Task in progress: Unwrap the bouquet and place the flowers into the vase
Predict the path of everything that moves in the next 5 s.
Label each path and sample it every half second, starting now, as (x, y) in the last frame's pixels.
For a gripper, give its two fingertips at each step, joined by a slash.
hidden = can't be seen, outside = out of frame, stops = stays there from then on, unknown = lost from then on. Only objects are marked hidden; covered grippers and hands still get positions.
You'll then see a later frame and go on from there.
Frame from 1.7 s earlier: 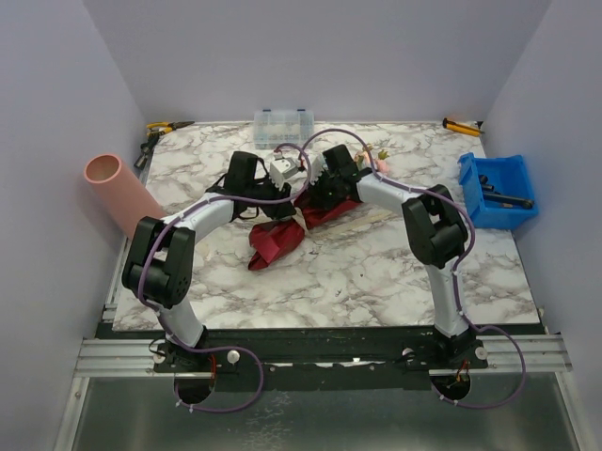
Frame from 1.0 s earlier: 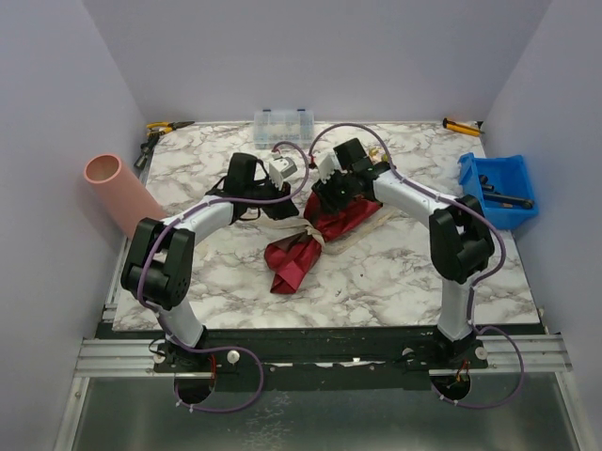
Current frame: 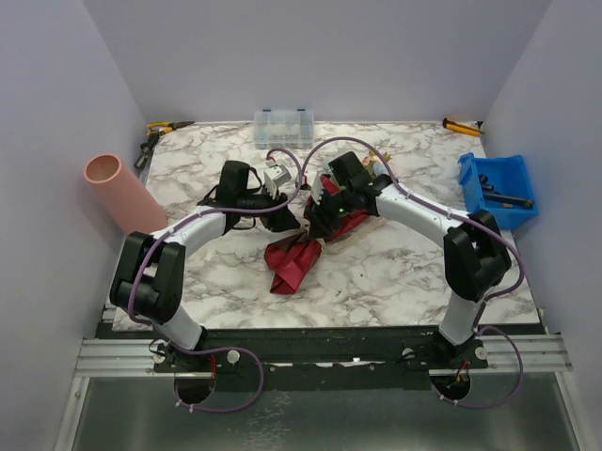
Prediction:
robot's left gripper: (295, 218)/(300, 224) (293, 216)/(297, 221) (296, 222)/(299, 227) (303, 225)/(306, 232) (290, 201)/(300, 214) (270, 207)/(287, 221) (272, 210)/(290, 221) (275, 207)/(291, 218) (278, 203)/(293, 214) stops
robot's right gripper: (309, 237)/(313, 227) (311, 231)/(311, 231) (310, 226)/(310, 226) (314, 219)/(315, 216) (316, 225)/(323, 211) (314, 222)/(325, 201) (312, 227)/(323, 205) (313, 231)/(321, 214) (310, 231)/(316, 218) (311, 228)/(311, 228) (309, 224)/(311, 221)

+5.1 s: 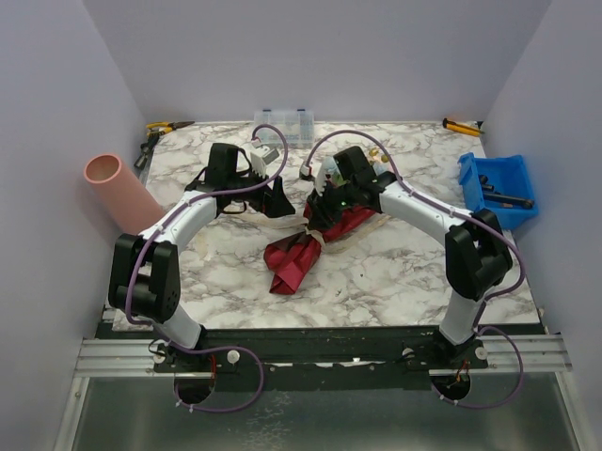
robot's left gripper: (280, 199)/(295, 210) (281, 199)/(296, 210) (289, 212)/(301, 223) (300, 218)/(303, 223) (310, 222)/(312, 226) (311, 221)/(311, 221) (308, 208)/(308, 208) (309, 199)/(309, 199) stops
robot's right gripper: (308, 227)/(312, 218) (305, 233)/(307, 228) (306, 221)/(306, 221) (306, 219)/(306, 219) (308, 213)/(308, 213) (311, 208)/(311, 208) (315, 207)/(317, 204) (323, 203)/(331, 193) (314, 211)/(316, 206) (308, 222)/(311, 218) (307, 224)/(315, 213)

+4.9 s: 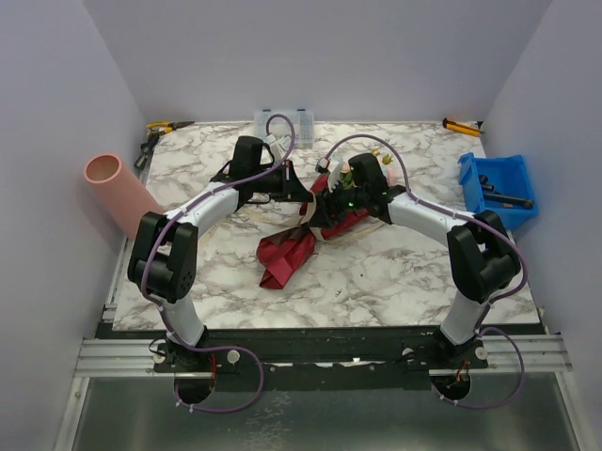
cream ribbon: (309, 220) (309, 221) (310, 222) (314, 220) (316, 219) (316, 219) (317, 218) (317, 218) (317, 218) (318, 217) (327, 213)
robot's left gripper: (313, 199)/(313, 199) (315, 202)/(315, 202) (301, 199)/(312, 199) (288, 208)/(296, 214) (303, 213)/(308, 219) (311, 212)/(311, 212) (305, 206)/(312, 217) (311, 219)/(311, 220) (323, 186)/(323, 186) (327, 178)/(327, 178) (323, 178)/(327, 181)
robot's right gripper: (308, 224)/(315, 215) (303, 224)/(308, 217) (305, 219)/(305, 219) (314, 201)/(314, 201) (314, 200)/(314, 200) (317, 198)/(317, 198) (319, 196)/(319, 196) (320, 196)/(320, 196) (317, 203)/(323, 194) (314, 206)/(318, 200) (317, 203)/(317, 203)

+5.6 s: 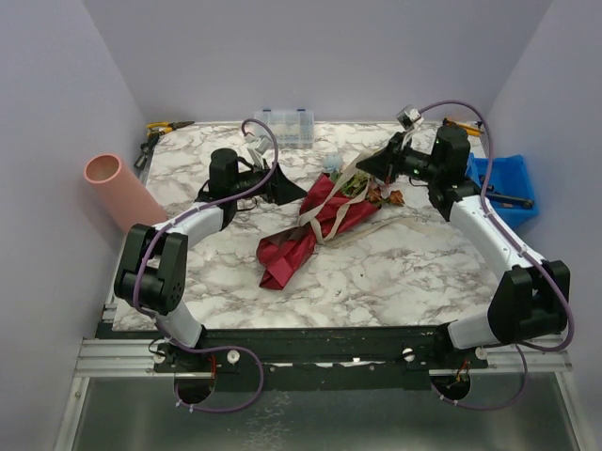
cream ribbon: (342, 207) (357, 201) (368, 201) (372, 205) (373, 208) (372, 211) (372, 211) (370, 211) (365, 197) (363, 184) (362, 179)
robot's left gripper: (297, 188)/(306, 192) (297, 188)/(306, 193) (319, 208)/(326, 218) (314, 209)/(321, 220) (314, 209)/(321, 220) (312, 206)/(321, 219) (311, 206)/(320, 222) (308, 208)/(318, 224) (297, 209)/(308, 227) (301, 199)/(312, 217) (310, 210)/(312, 213)
robot's right gripper: (357, 163)/(357, 163) (393, 132)/(393, 132) (405, 138)/(405, 138) (435, 147)/(435, 147) (422, 164)/(429, 164) (423, 181)/(443, 177) (409, 216)/(426, 211) (398, 222)/(401, 220) (383, 171)/(383, 171) (382, 127)/(382, 127) (383, 116)/(383, 116)

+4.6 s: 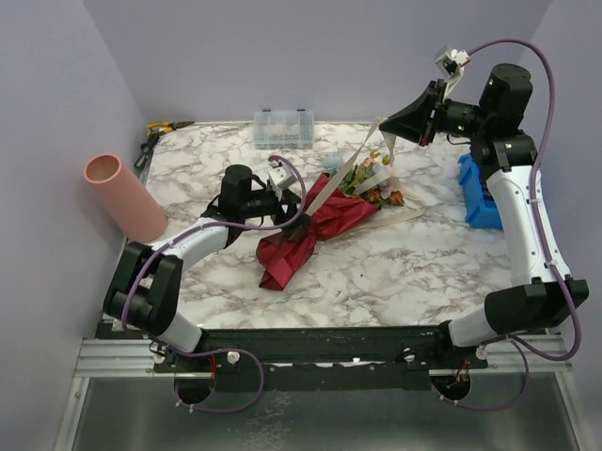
cream ribbon: (363, 181) (362, 179) (348, 185) (325, 193) (309, 191) (301, 185) (283, 180) (284, 180) (291, 181) (296, 184) (292, 193)
robot's left gripper: (302, 200)/(312, 218) (311, 211)/(312, 211) (303, 177)/(303, 177) (290, 131)/(290, 131) (284, 117)/(284, 117) (270, 105)/(270, 105) (245, 116)/(245, 116) (256, 156)/(256, 156) (280, 192)/(284, 194) (284, 192)/(300, 206) (287, 190)/(300, 205)
robot's right gripper: (382, 124)/(382, 124) (383, 117)/(383, 117) (371, 144)/(371, 144) (305, 185)/(311, 173) (282, 184)/(292, 164) (281, 191)/(282, 189) (281, 164)/(281, 164) (292, 105)/(292, 105) (292, 113)/(292, 113) (292, 107)/(292, 107) (292, 114)/(292, 114)

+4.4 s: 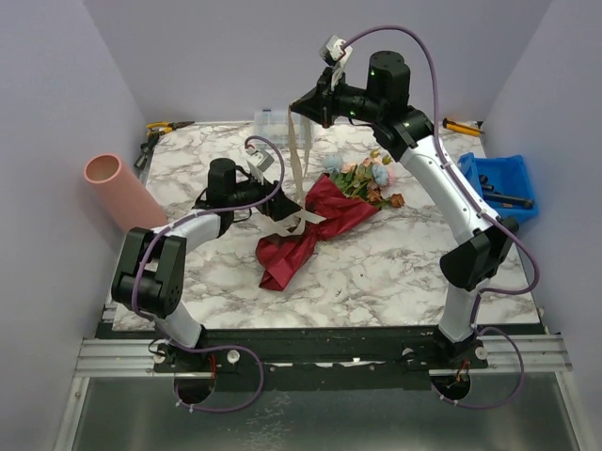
cream ribbon: (297, 182) (293, 191) (289, 200) (282, 208) (266, 209) (251, 209) (243, 212) (232, 223) (197, 256) (186, 259) (183, 261)
robot's left gripper: (284, 193)/(300, 206) (284, 191)/(297, 206) (294, 194)/(295, 195) (258, 199)/(258, 199) (225, 199)/(225, 199) (216, 190)/(238, 205) (219, 191)/(240, 203) (218, 219)/(218, 219) (151, 262)/(151, 262) (146, 245)/(165, 255) (243, 213)/(255, 223)
robot's right gripper: (292, 106)/(292, 106) (292, 113)/(292, 113) (295, 114)/(295, 114) (301, 165)/(312, 152) (313, 183)/(328, 163) (325, 207)/(338, 185) (329, 214)/(342, 193) (331, 216)/(344, 195) (332, 219)/(344, 198) (333, 220)/(345, 199) (351, 229)/(363, 217)

